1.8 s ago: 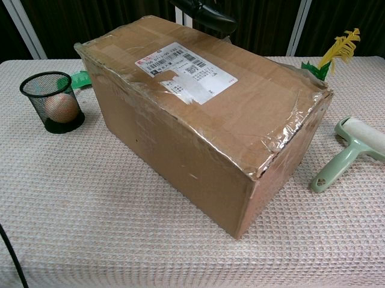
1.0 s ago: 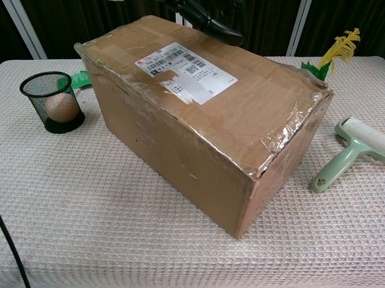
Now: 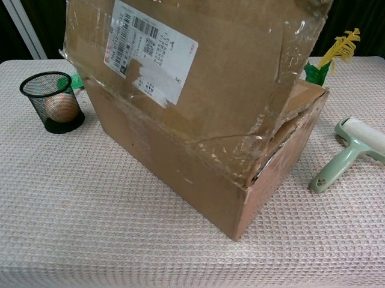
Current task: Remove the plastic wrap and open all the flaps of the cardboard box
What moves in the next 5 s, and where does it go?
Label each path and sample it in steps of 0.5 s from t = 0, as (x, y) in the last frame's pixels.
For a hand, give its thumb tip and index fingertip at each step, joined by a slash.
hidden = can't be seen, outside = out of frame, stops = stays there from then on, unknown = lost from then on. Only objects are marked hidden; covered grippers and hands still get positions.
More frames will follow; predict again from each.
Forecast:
brown cardboard box: (197, 109) (182, 129) (186, 133) (197, 128) (197, 128) (197, 128) (199, 127) (202, 119) (205, 114) (207, 114) (203, 121)
right robot hand: outside outside outside outside (192, 7)/(141, 41) (169, 50)/(153, 87) (180, 49)/(179, 86) (208, 5)/(203, 27) outside outside outside

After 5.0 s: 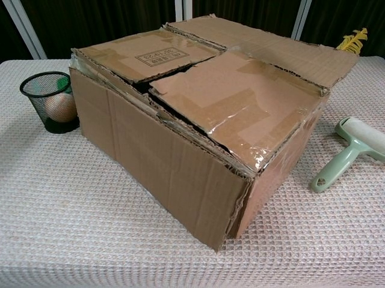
brown cardboard box: (203, 121) (203, 121) (203, 121) (203, 121) (203, 121) (198, 119) (191, 113) (189, 112) (189, 112) (191, 115) (195, 119)
right robot hand: outside (322, 21)/(319, 0) (253, 47)/(231, 2) (211, 72)/(168, 16) (192, 76)/(146, 11) (166, 46)/(134, 2) outside outside outside outside outside

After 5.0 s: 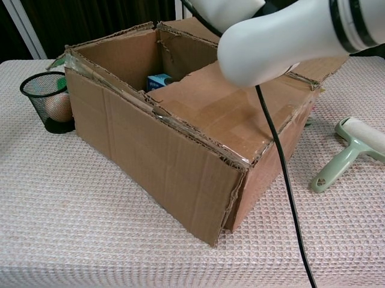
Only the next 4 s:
brown cardboard box: (195, 119) (195, 119) (195, 119) (197, 120) (199, 120) (201, 117) (204, 118) (207, 123) (208, 128)
right robot hand: outside outside (197, 19)/(181, 53) (197, 19)/(188, 51) (197, 19)/(194, 50) outside outside outside outside

